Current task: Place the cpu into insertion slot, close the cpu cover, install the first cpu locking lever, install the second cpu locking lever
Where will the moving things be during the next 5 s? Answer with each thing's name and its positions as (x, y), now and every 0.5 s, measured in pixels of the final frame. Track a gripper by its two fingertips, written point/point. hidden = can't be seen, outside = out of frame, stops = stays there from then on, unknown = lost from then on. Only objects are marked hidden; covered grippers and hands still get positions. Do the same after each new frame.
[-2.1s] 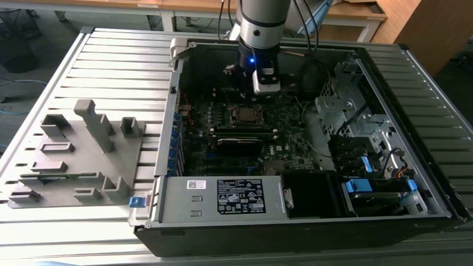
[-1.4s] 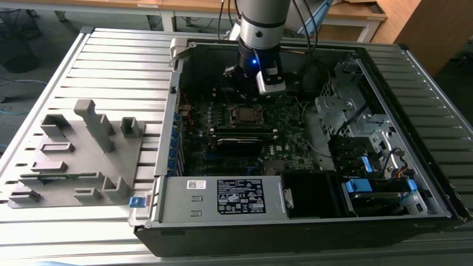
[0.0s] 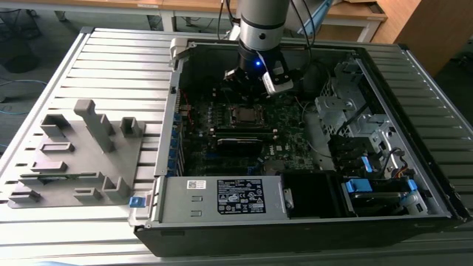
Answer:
gripper: (251, 103)/(251, 103) (251, 103)/(251, 103) (251, 104)/(250, 104) (250, 104)/(250, 104) (250, 104)/(250, 104) (250, 104)/(250, 104) (248, 104)/(247, 104) (245, 104)/(245, 104) stops

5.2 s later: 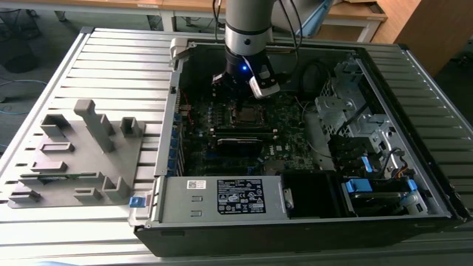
metal CPU locking lever: (228, 101) (228, 103) (228, 106) (229, 107) (229, 108) (229, 109) (229, 110) stops

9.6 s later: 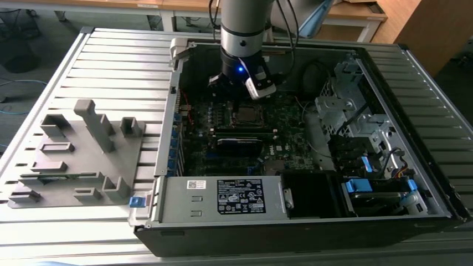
gripper: (238, 107)/(237, 107) (238, 104)/(238, 104) (238, 104)/(238, 104) (240, 104)/(240, 104) (243, 104)/(243, 104) (247, 104)/(247, 104) stops

